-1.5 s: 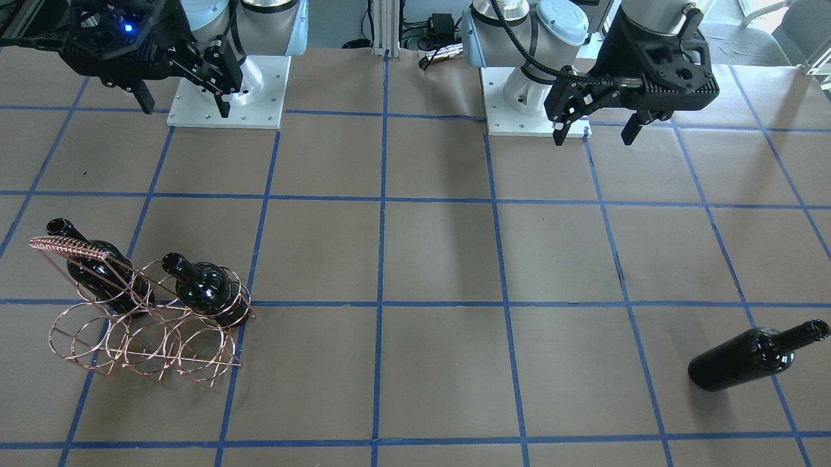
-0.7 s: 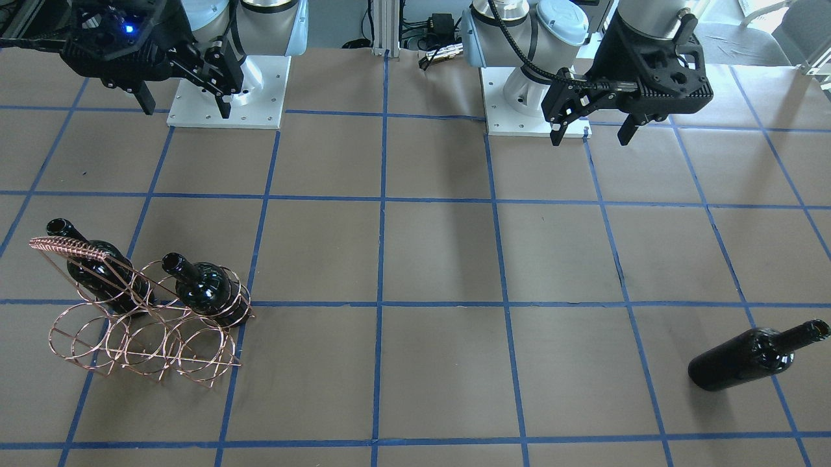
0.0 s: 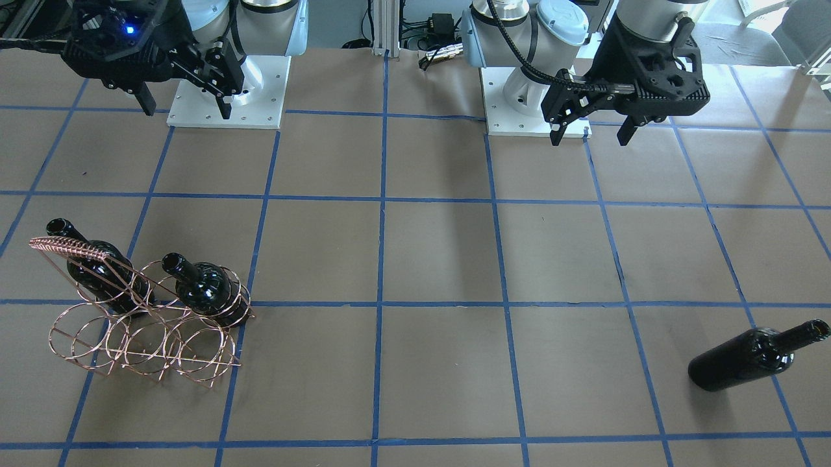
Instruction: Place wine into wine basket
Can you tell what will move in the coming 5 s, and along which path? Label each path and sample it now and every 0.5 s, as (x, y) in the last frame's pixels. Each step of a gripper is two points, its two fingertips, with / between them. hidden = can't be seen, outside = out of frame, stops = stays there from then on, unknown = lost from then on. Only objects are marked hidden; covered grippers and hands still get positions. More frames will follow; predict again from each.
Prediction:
dark wine bottle: (750, 357) (750, 357) (750, 357) (750, 357) (750, 357) (750, 357) (750, 357) (750, 356) (750, 356) (736, 351) (682, 332)
robot's left gripper: (618, 142)/(556, 142) (634, 147)/(573, 149) (723, 172)/(660, 170) (805, 220)/(741, 215) outside/(781, 261) outside/(788, 308) (830, 336)/(776, 332) (814, 337)/(770, 334) (800, 339)/(779, 338) (795, 334)/(775, 332) (722, 312)/(701, 310)

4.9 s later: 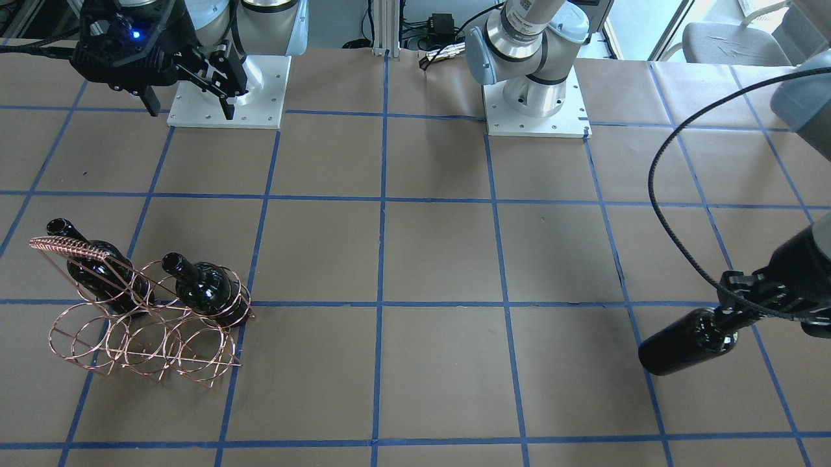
dark wine bottle: (696, 339) (619, 303) (543, 268) (466, 233) (458, 228) stops
robot's left gripper: (740, 318)/(719, 316) (635, 278)/(614, 276) (537, 236)/(517, 235) (480, 209)/(461, 206) (475, 208)/(457, 206) (472, 210)/(454, 208) (501, 198)/(448, 192) (575, 179)/(512, 179) (681, 198)/(617, 201) (740, 199)/(678, 204) (759, 191)/(698, 197)
robot's right gripper: (227, 120)/(156, 116) (227, 120)/(156, 116) (227, 120)/(157, 116) (227, 120)/(157, 116) (227, 120)/(157, 116) (227, 122)/(157, 118) (231, 125)/(162, 122) (232, 120)/(162, 116) (228, 123)/(157, 119) (247, 126)/(178, 125) (352, 148)/(287, 147)

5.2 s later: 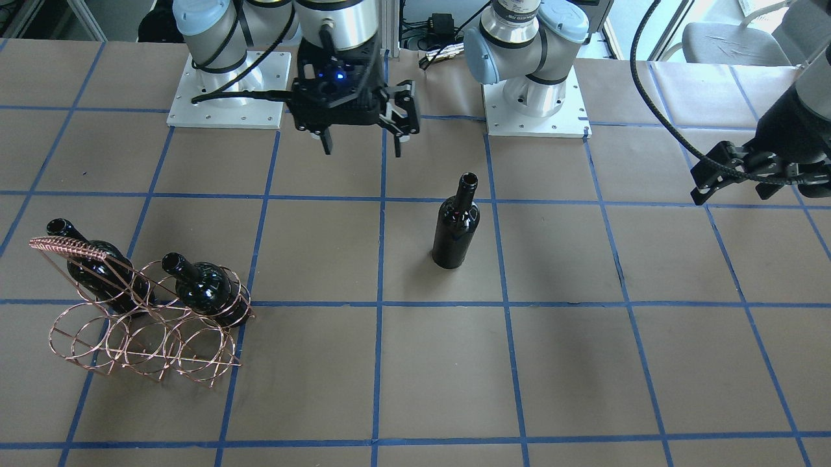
dark wine bottle: (456, 226) (456, 226) (456, 226) (456, 226) (456, 226) (456, 226) (456, 226) (456, 226) (452, 224) (417, 213) (368, 203)
robot's left gripper: (758, 194)/(698, 200) (757, 193)/(697, 198) (756, 192)/(696, 198) (754, 193)/(694, 198) (748, 193)/(689, 199) (744, 193)/(685, 198) (741, 193)/(682, 198) stops
robot's right gripper: (400, 157)/(336, 154) (487, 172)/(429, 163) (496, 184)/(442, 174) (486, 194)/(435, 184) (484, 197)/(440, 189) (485, 202)/(442, 195) (484, 203)/(441, 196) (481, 204)/(443, 198) (471, 203)/(453, 201) (463, 202)/(444, 200) (379, 168)/(357, 165)

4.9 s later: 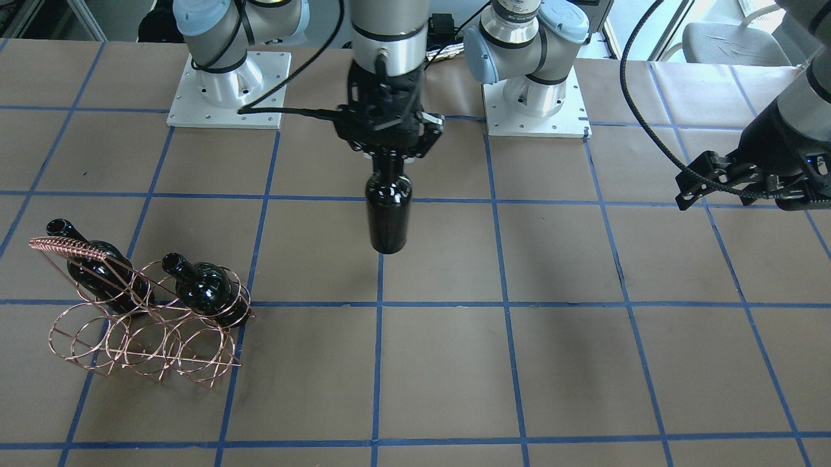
dark wine bottle: (388, 204) (278, 200) (168, 195) (113, 204) (117, 227) (122, 243) (127, 251) (131, 255) (135, 260) (139, 264) (143, 267)
robot's left gripper: (740, 199)/(682, 204) (738, 196)/(679, 201) (693, 194)/(631, 199) (656, 173)/(595, 174) (637, 162)/(577, 162) stops
robot's right gripper: (402, 177)/(381, 175) (227, 122)/(202, 120) (111, 121)/(82, 120) (80, 168)/(51, 167) (82, 196)/(54, 195) (82, 211)/(54, 210) (89, 221)/(62, 220) (93, 223)/(66, 223) (98, 225)/(72, 225) (110, 231)/(86, 231) (120, 243)/(96, 243)

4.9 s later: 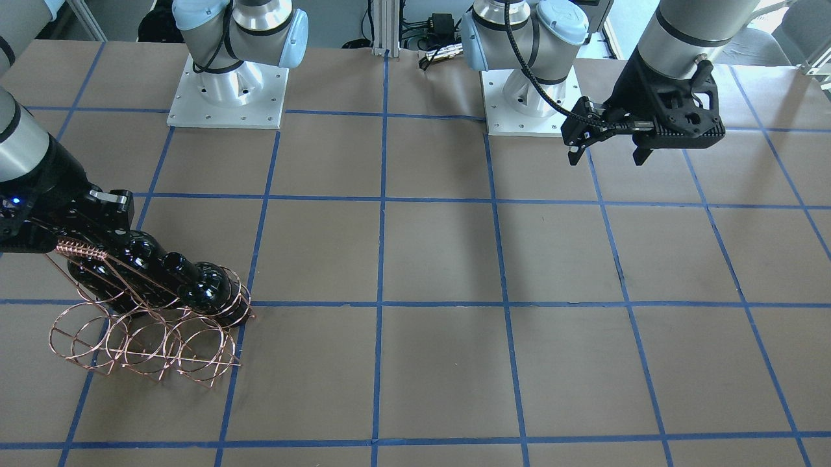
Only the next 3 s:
robot's left gripper: (633, 161)/(574, 161) (625, 162)/(566, 161) (614, 160)/(555, 158) stops
robot's right gripper: (119, 241)/(95, 240) (126, 251)/(103, 250) (129, 254)/(106, 253) (135, 258)/(81, 255) (145, 217)/(74, 210) (250, 183)/(181, 175) (255, 178)/(185, 173)

